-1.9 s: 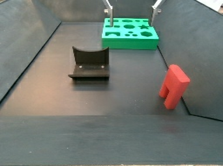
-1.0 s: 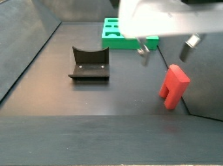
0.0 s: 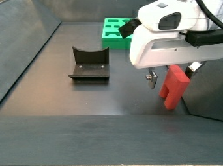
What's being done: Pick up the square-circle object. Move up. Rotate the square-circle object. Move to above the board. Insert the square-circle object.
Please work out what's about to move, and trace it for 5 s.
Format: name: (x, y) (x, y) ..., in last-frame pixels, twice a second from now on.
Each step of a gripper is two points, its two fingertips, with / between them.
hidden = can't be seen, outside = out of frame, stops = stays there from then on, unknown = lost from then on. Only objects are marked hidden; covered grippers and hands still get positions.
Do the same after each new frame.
red square-circle peg: (175, 86) (171, 87) (170, 87) (175, 79) (179, 72) (164, 45) (151, 16) (148, 6) (147, 12) (143, 31) (140, 47)
gripper: (153, 86)/(183, 82) (163, 86)/(176, 84) (162, 85)/(176, 83) (165, 85)/(179, 83) (169, 73)/(183, 71) (153, 43)/(167, 42) (139, 8)/(153, 7) outside (139, 6)/(153, 6) (136, 29)/(149, 28) (134, 45)/(145, 45)

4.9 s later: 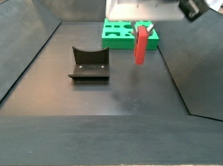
red square-circle peg: (141, 45) (139, 56) stops
gripper: (134, 42)/(146, 42) (132, 53)/(143, 53) (125, 53)/(150, 53) (126, 38)/(153, 39) (128, 33)/(156, 35) (129, 32)/(155, 38) (132, 30)/(153, 40) (135, 29)/(149, 41) (138, 29)/(145, 41) (138, 36)/(143, 48) (136, 49)/(141, 63)

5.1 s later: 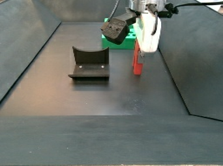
red square-circle peg: (139, 56) (145, 46) (153, 30) (164, 10) (175, 1) hidden hidden hidden hidden hidden hidden
gripper: (137, 52)/(140, 61) (143, 47)/(144, 52) (151, 30)/(153, 34) (162, 6)/(166, 9) outside outside outside outside outside outside outside

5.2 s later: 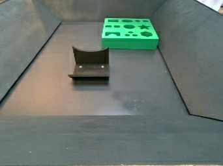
red square-circle peg: hidden hidden (144, 0) (144, 1) (144, 2) (143, 5) (144, 8) (145, 10) (144, 14) stops
gripper: outside outside outside outside (140, 1)/(148, 1) (138, 6)/(146, 5) (140, 10)/(147, 9) (139, 10)/(147, 9) (139, 14)/(147, 13) stops

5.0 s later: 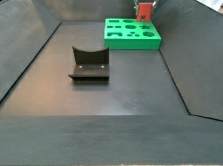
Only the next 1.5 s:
red square-circle peg: (144, 14) (142, 15) (138, 19) (137, 20)
green board with shaped holes: (132, 34) (130, 35) (128, 37) (127, 37)
gripper: (140, 14)/(147, 14) (137, 15)/(145, 14) (132, 19)/(140, 19) (132, 21)/(139, 21)

